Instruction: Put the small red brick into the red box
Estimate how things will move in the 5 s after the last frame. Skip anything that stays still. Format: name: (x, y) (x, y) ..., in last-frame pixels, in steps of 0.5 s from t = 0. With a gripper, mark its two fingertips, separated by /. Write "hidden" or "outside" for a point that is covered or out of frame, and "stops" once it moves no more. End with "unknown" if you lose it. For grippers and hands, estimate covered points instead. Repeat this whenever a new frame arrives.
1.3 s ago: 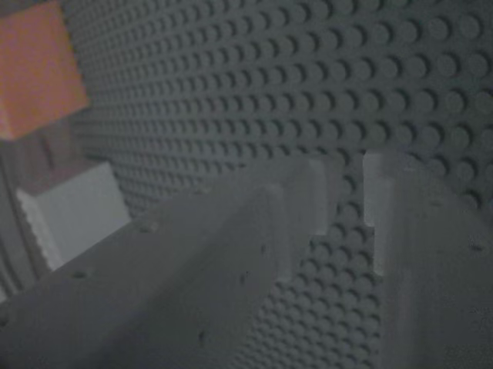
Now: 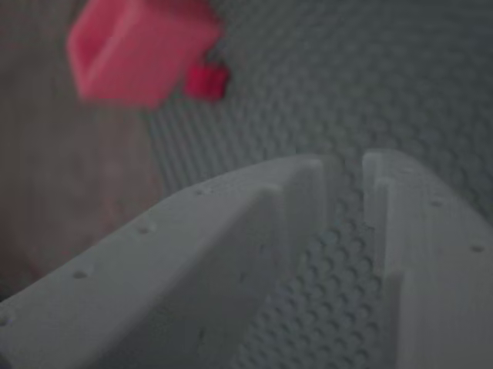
small red brick: (206, 81) (231, 52) (243, 56) (245, 82) (247, 108) (258, 129) (276, 146) (303, 163) (320, 174) stops
gripper: (336, 189)/(365, 188) (279, 186)/(365, 188) (248, 184)/(365, 188) (233, 183)/(365, 188) (219, 183)/(365, 188) (216, 182)/(365, 188) (226, 183)/(365, 188) (259, 185)/(365, 188) (280, 187)/(365, 188) stops

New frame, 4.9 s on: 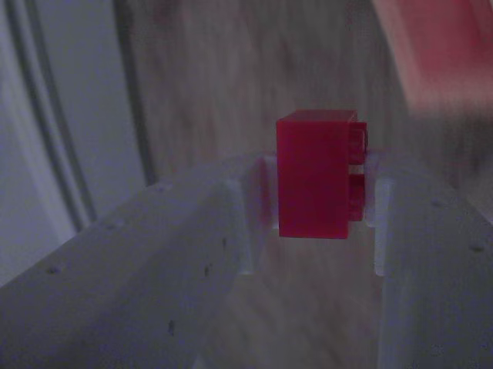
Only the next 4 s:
gripper: (280, 187)/(365, 188) (280, 187)/(365, 188) (280, 187)/(365, 188) (268, 186)/(365, 188) (253, 184)/(365, 188) (291, 186)/(365, 188) (328, 189)/(365, 188) (336, 190)/(365, 189) (336, 190)/(365, 190)

